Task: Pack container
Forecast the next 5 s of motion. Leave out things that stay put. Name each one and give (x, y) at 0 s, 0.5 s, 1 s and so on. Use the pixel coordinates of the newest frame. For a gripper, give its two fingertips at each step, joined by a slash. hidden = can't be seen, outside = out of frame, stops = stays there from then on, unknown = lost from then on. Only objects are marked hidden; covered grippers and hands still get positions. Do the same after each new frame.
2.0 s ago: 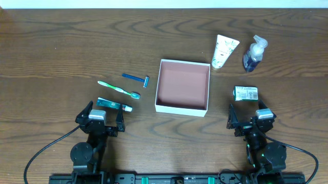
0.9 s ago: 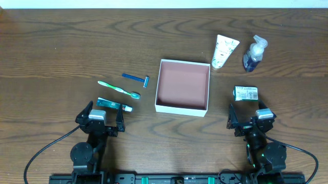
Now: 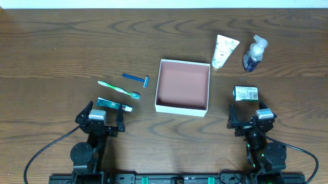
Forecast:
white tube with gold cap: (224, 51) (224, 51) (224, 51) (224, 51) (224, 51) (224, 51) (223, 45) (225, 43) (220, 35) (192, 48) (175, 60)
robot's right gripper: (232, 104)/(259, 101) (228, 105)/(254, 99) (228, 97)/(254, 90) (223, 53)/(252, 43) (221, 52)/(244, 41) (223, 47)/(241, 37) (233, 41)/(233, 41) (233, 41)/(233, 41) (231, 26)/(231, 26) (197, 43)/(197, 43) (174, 54)/(174, 54)

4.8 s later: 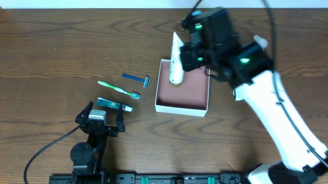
white tube with gold cap: (177, 60) (172, 61) (168, 62) (168, 65) (171, 82) (181, 89) (183, 87) stops
robot's right gripper: (181, 51)/(181, 51) (168, 52)/(168, 52) (167, 47)/(167, 47) (158, 50)/(171, 48) (162, 46)/(178, 42) (169, 59)/(185, 55) (171, 76)/(191, 70) (173, 83)/(191, 77) (181, 69)/(203, 64) (219, 51)/(247, 51) (226, 50)/(256, 49)

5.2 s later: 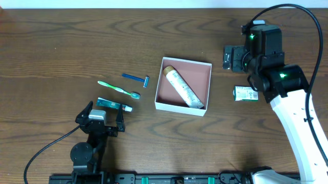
robot's right gripper: (227, 51)/(257, 50) (227, 54)/(257, 53) (227, 54)/(257, 53) (228, 55)/(258, 54) (260, 41)/(296, 45) (259, 89)/(293, 91) (246, 100)/(276, 100) (244, 102)/(273, 102) (246, 101)/(276, 101) (244, 102)/(273, 102) (244, 102)/(272, 102)

